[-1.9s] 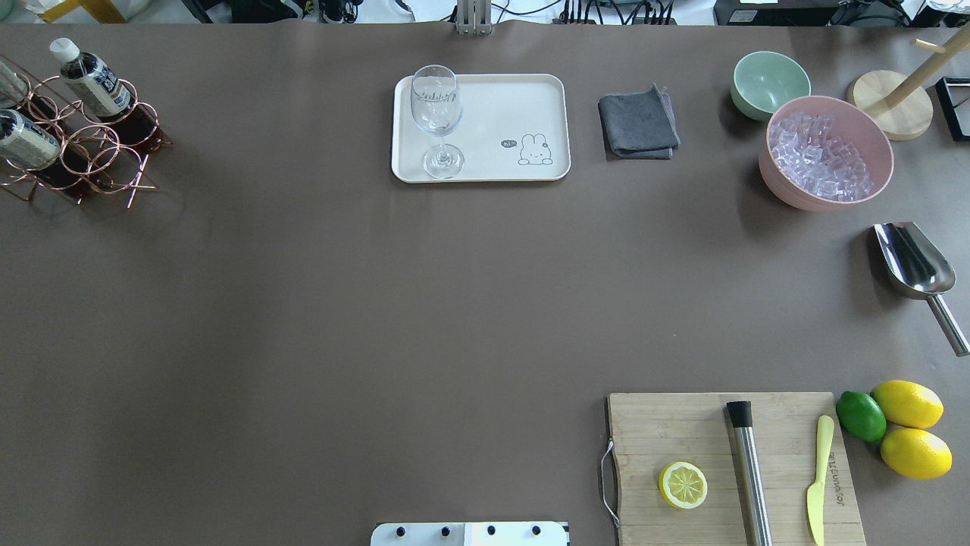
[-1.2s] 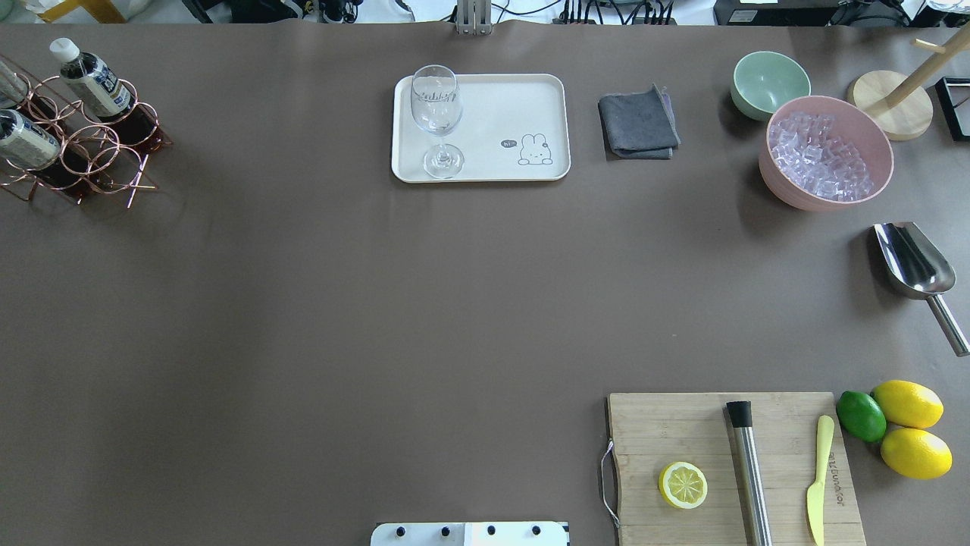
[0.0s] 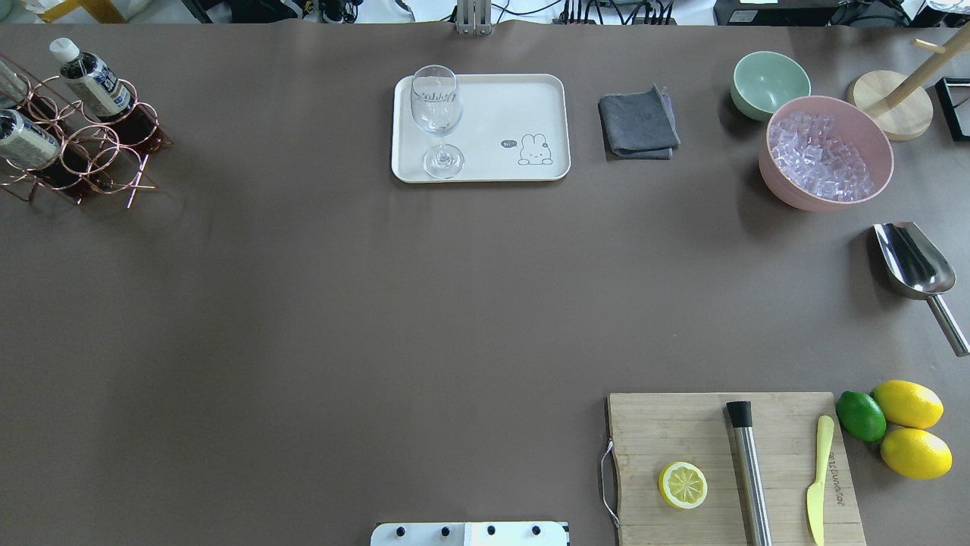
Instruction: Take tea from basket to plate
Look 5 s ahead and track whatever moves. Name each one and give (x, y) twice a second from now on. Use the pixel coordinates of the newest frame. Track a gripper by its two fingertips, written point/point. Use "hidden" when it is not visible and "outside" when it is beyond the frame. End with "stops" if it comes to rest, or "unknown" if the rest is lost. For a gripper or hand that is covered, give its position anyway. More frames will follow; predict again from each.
copper wire basket: (73, 136) (73, 136) (73, 136) (73, 136) (73, 136) (73, 136) (72, 136) (71, 136) (85, 133) (165, 148) (259, 177)
tea bottle with white cap: (109, 99) (109, 99) (109, 99) (109, 99) (109, 99) (109, 99) (109, 98) (107, 96) (124, 76) (222, 96) (327, 129)
tea bottle with white cap: (41, 153) (41, 153) (41, 153) (41, 153) (41, 153) (41, 153) (40, 153) (37, 152) (48, 138) (151, 163) (262, 198)
tea bottle with white cap: (15, 94) (15, 94) (15, 94) (15, 94) (15, 94) (15, 94) (15, 94) (11, 95) (11, 92) (89, 111) (183, 145)
robot's left gripper: outside outside outside outside outside outside outside outside outside (42, 41)/(47, 26) (197, 84)/(198, 69)

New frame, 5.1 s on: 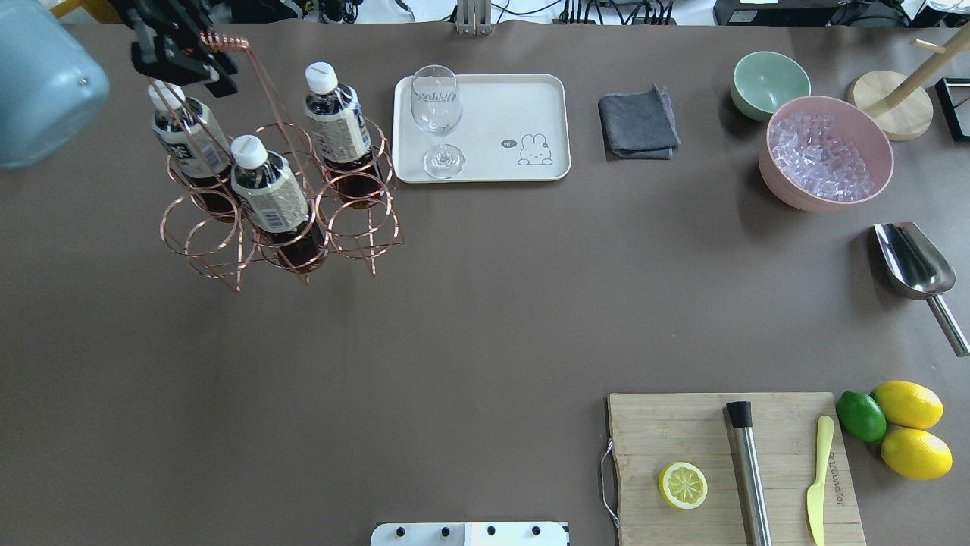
copper wire basket: (274, 184) (369, 246) (392, 274) (403, 285) (415, 290) (432, 286) (449, 281) (458, 279) (465, 277) stops
tea bottle with white cap: (343, 136) (433, 198) (457, 228) (467, 241) (477, 248) (492, 245) (507, 242) (514, 239) (520, 237) stops
tea bottle with white cap: (279, 205) (373, 273) (393, 300) (403, 309) (414, 313) (432, 309) (451, 305) (459, 303) stops
tea bottle with white cap: (199, 152) (294, 218) (323, 247) (336, 253) (350, 254) (370, 251) (391, 248) (401, 245) (409, 243) stops
robot's left gripper: (222, 94)/(223, 79) (326, 169)/(326, 153) (361, 218)/(362, 202) (371, 241)/(372, 225) (397, 239)/(397, 223) (444, 233)/(443, 218) (452, 235)/(451, 220) (461, 238)/(460, 224) stops
robot's right gripper: outside outside outside outside outside outside (967, 207)/outside (892, 196)/(935, 165) (807, 210)/(842, 172) (710, 202)/(745, 161) (610, 210)/(645, 161)

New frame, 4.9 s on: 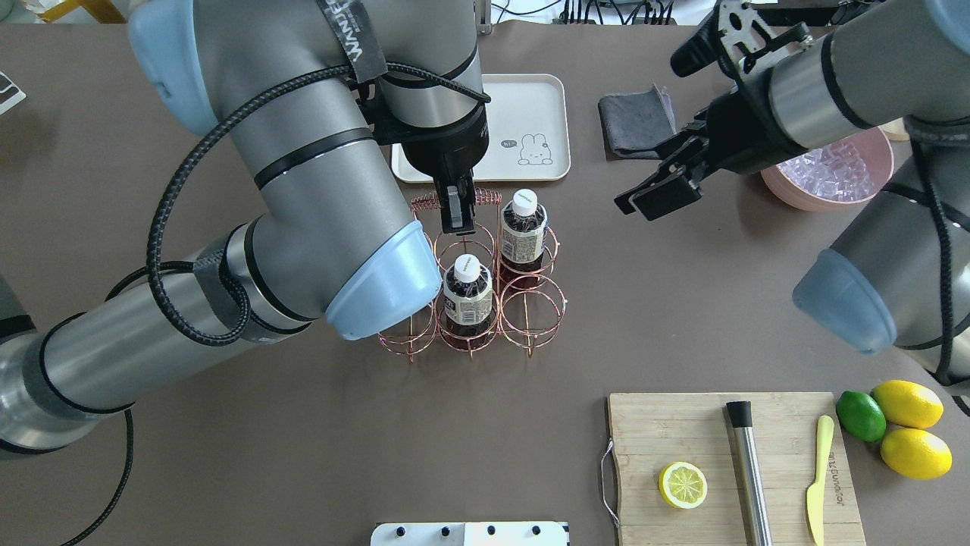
robot's right gripper: (623, 204)/(659, 156) (548, 245)/(583, 193) (538, 239)/(571, 187) (525, 220)/(559, 171) (522, 213)/(552, 170) (514, 225)/(542, 183) (512, 230)/(538, 192) (514, 228)/(535, 197) (514, 223)/(535, 192) (511, 218)/(530, 191) (514, 214)/(526, 196)

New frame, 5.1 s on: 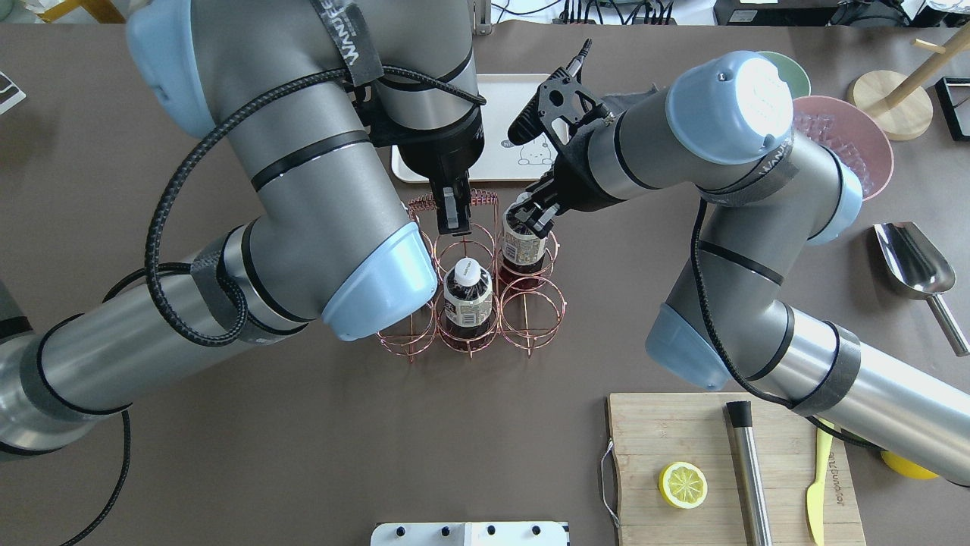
tea bottle with white cap: (523, 241) (523, 242) (525, 243) (532, 235) (536, 216) (540, 191) (552, 159) (565, 113) (544, 56) (536, 39) (530, 49)
robot's right gripper: (515, 214)/(527, 197) (514, 217)/(526, 199) (514, 222)/(526, 203) (524, 211)/(536, 192) (529, 183)/(542, 164) (532, 147)/(546, 128) (546, 109)/(561, 91) (562, 56)/(578, 39) (537, 1)/outside outside outside

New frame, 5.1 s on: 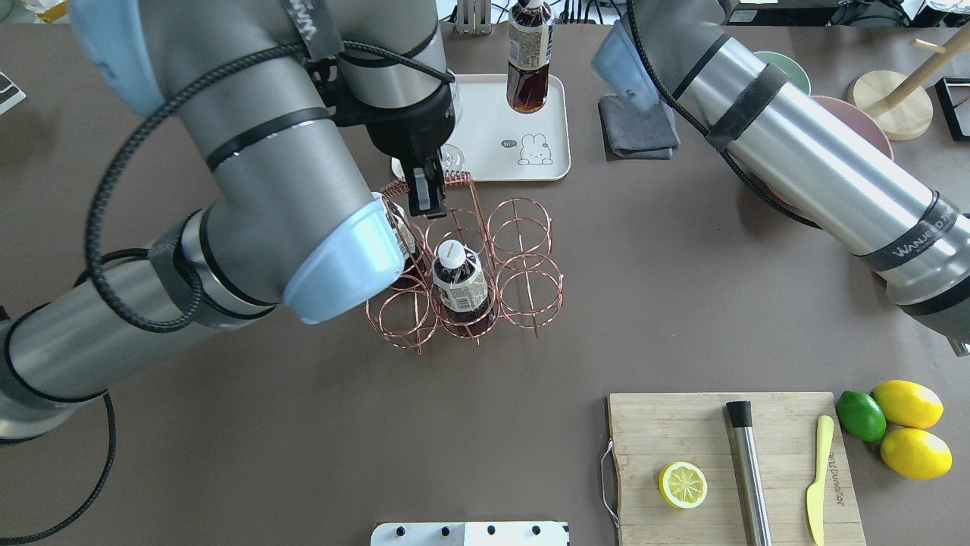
copper wire basket: (461, 264) (378, 220) (261, 216) (121, 189) (76, 250) (81, 216) (65, 203) (43, 177) (42, 161) (47, 156) (62, 164)
tea bottle with white cap: (529, 50) (525, 59) (532, 23) (534, 6) (541, 8) (543, 39) (535, 70) (525, 89) (521, 96) (523, 105) (522, 105)
tea bottle with white cap: (462, 288) (383, 245) (258, 239) (109, 209) (33, 256) (48, 225) (32, 212) (12, 193) (12, 178) (16, 173) (29, 172)
tea bottle with white cap: (394, 240) (307, 193) (192, 180) (61, 134) (21, 188) (30, 154) (18, 154) (4, 143) (2, 133) stops
robot's left gripper: (439, 222)/(438, 208) (343, 171)/(343, 156) (176, 137)/(178, 121) outside outside outside outside outside outside outside outside
robot's right gripper: (517, 1)/outside (516, 13)/(531, 1) outside outside outside outside (523, 24)/(539, 13) (513, 36)/(529, 25) (504, 56)/(519, 43) (513, 64)/(528, 51) (505, 70)/(543, 36)

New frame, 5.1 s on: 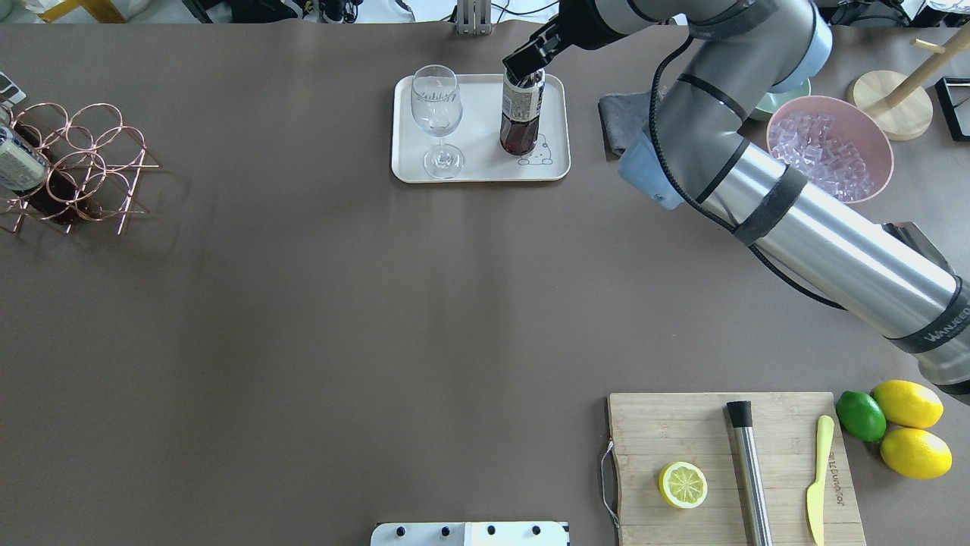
robot's right gripper: (505, 69)/(546, 32) (589, 74)/(633, 36) (753, 104)/(800, 77) (917, 171)/outside outside outside outside stops

